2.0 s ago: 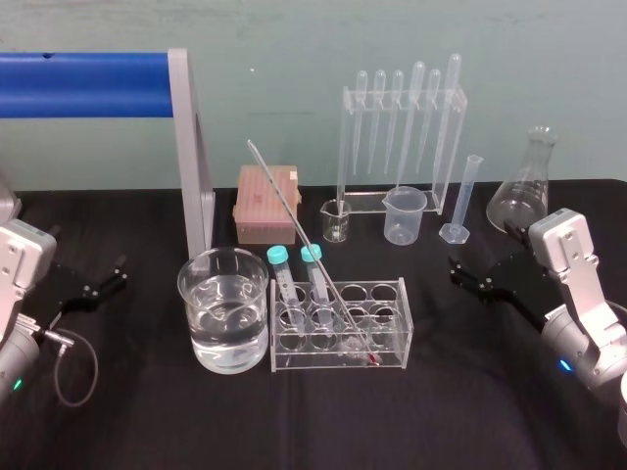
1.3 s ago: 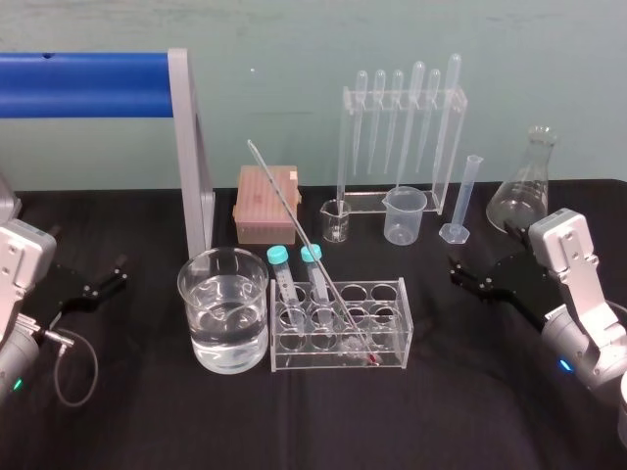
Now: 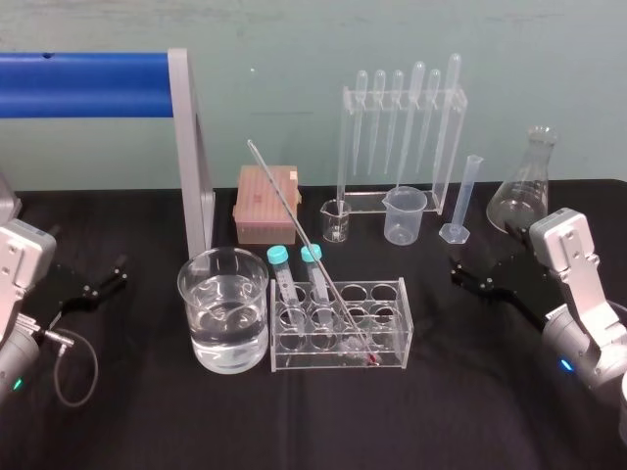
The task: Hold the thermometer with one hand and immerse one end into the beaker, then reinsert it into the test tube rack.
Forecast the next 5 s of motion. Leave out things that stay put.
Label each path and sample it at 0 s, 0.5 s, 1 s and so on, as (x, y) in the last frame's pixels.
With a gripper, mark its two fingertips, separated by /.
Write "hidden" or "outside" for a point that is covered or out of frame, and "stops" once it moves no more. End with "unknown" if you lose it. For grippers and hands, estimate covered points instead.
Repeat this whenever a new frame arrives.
glass thermometer with red bulb: (313, 253) (313, 253) (313, 253) (313, 253) (313, 253) (313, 253) (313, 252) (313, 252) (313, 233) (335, 151) (297, 58)
robot's right gripper: (451, 251)/(503, 223) (427, 209)/(475, 183) (341, 222)/(372, 180) (272, 226)/(305, 186) (257, 226)/(292, 188) (258, 224)/(290, 188) (265, 215)/(283, 196) (277, 207)/(279, 204) (282, 193)/(285, 190) (322, 95)/(325, 92) outside

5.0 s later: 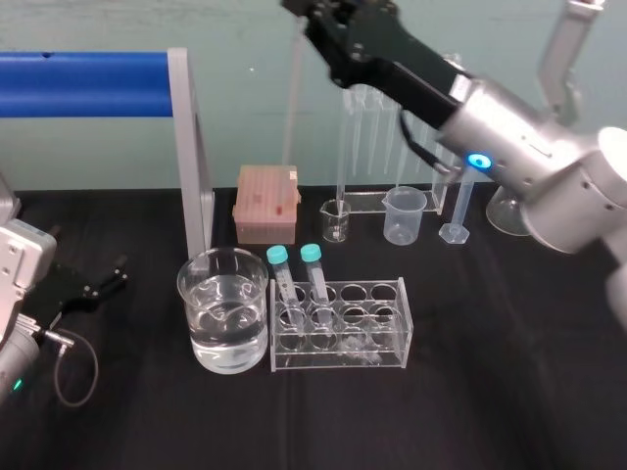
glass thermometer with red bulb: (297, 58) (262, 116) (228, 175) (207, 212) (209, 220) (210, 224) stops
robot's right gripper: outside (184, 37)/(187, 34) (180, 140)/(183, 137) (185, 173)/(187, 170) (185, 181)/(187, 178) stops

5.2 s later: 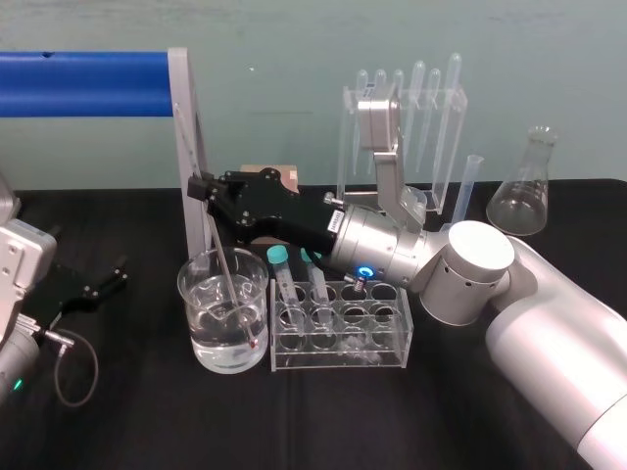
glass thermometer with red bulb: (214, 225) (213, 225) (212, 226) (212, 228) (211, 228) (211, 228) (253, 185) (305, 131) (358, 77) (353, 129) (349, 181)
robot's right gripper: (189, 180)/(191, 177) (188, 181)/(191, 178) (188, 182)/(191, 179) (188, 184)/(191, 180) (187, 183)/(190, 179) (186, 183)/(188, 179) (184, 177)/(187, 173) outside (351, 14)/(354, 11) (357, 116)/(360, 113) (336, 147)/(339, 145)

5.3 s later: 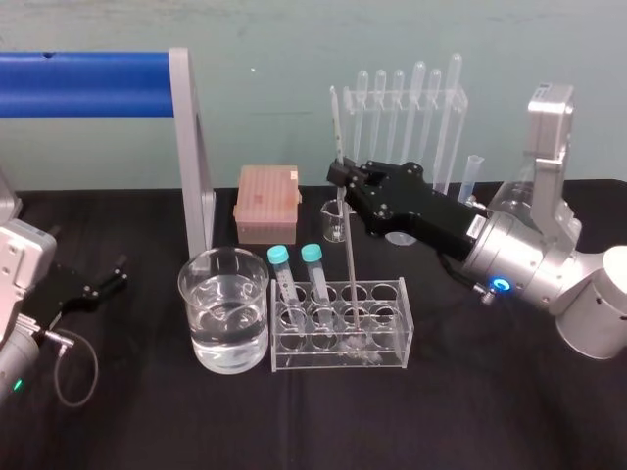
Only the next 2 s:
glass thermometer with red bulb: (346, 212) (338, 225) (334, 237) (333, 248) (334, 252)
robot's right gripper: (330, 165)/(333, 162) (319, 186)/(322, 183) (315, 190)/(318, 187) (306, 195)/(320, 179) (297, 204)/(328, 170)

